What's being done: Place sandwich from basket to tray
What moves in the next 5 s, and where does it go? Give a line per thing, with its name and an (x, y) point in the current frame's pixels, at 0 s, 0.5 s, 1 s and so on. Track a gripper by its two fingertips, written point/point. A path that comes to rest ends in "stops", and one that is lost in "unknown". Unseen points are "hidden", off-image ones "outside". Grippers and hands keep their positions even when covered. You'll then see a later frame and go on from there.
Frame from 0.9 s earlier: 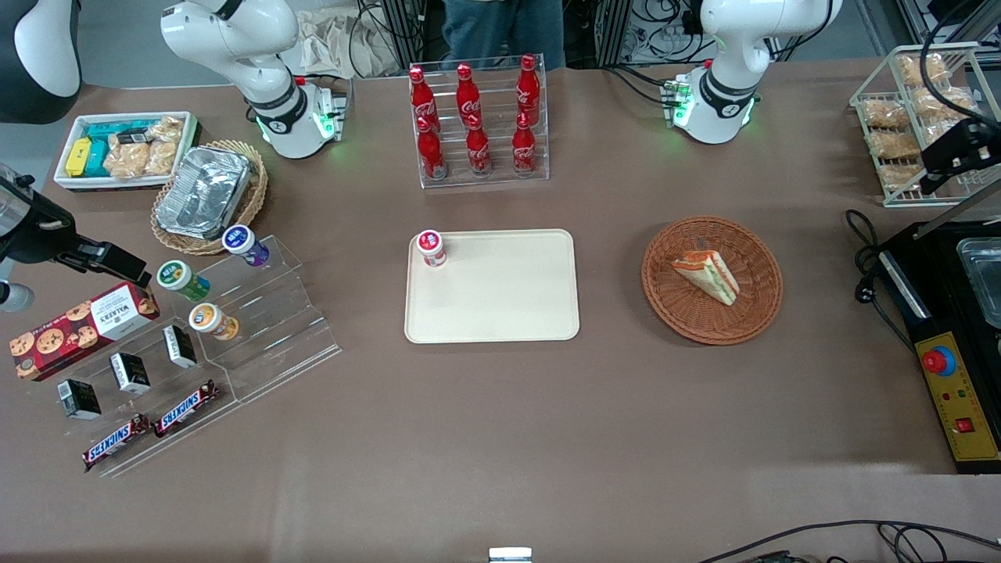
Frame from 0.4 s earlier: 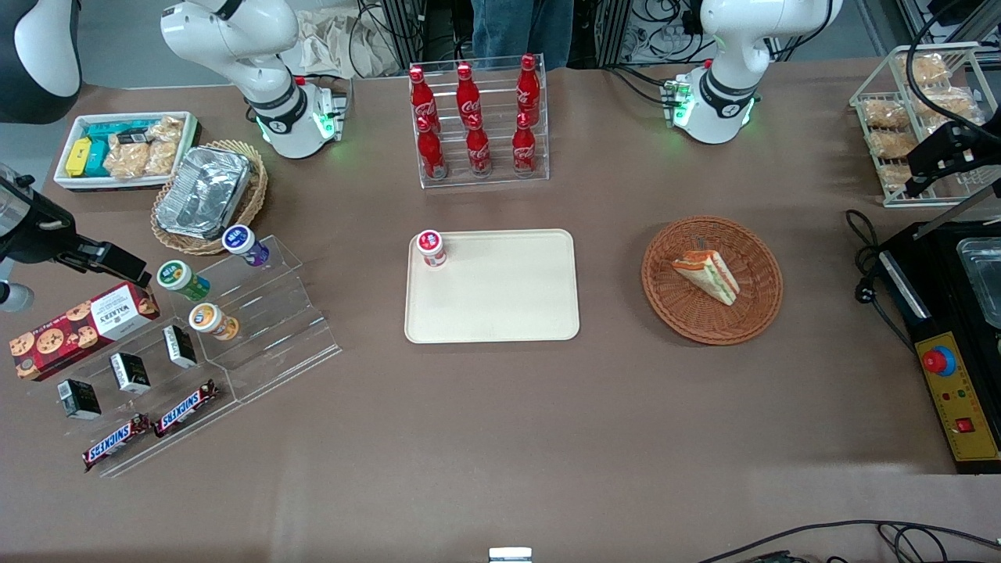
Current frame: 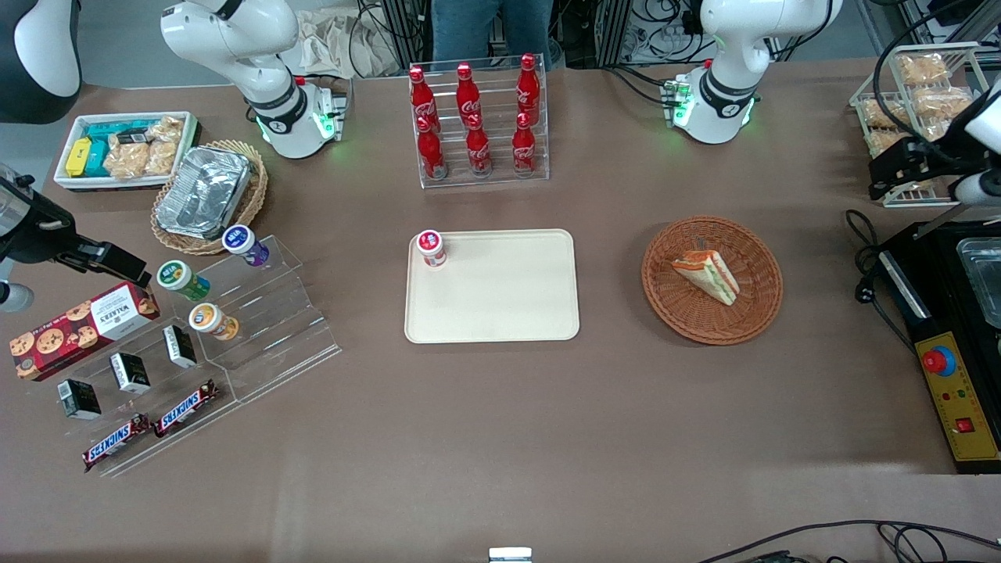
wrapped triangular sandwich: (709, 275) (709, 275) (709, 275) (709, 275) (709, 275) (709, 275) (709, 275) (709, 275) (728, 269) (749, 262) (744, 255)
gripper: (872, 195)/(943, 196) (800, 232)/(857, 228) (777, 244)/(824, 229) (757, 261)/(794, 239) (735, 270)/(768, 243) (715, 282)/(744, 251) (704, 291)/(729, 259) (699, 284)/(721, 255) (716, 268)/(724, 256) (756, 258)/(763, 250) (761, 241)/(769, 235)

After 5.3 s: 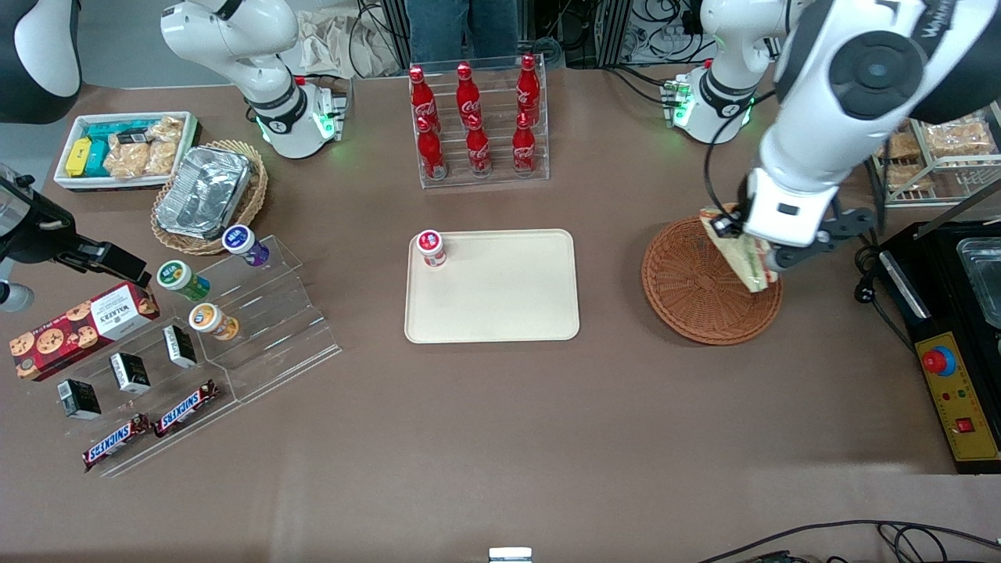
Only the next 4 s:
wrapped triangular sandwich: (741, 250) (655, 267) (569, 284) (542, 294) stops
gripper: (734, 234)/(743, 230) (635, 228)/(645, 227) (554, 272)/(561, 272) (535, 275)/(542, 276) (542, 284)/(550, 285) (543, 289)/(578, 291) (658, 279)/(713, 280) (796, 252)/(862, 262) (835, 252)/(906, 258)

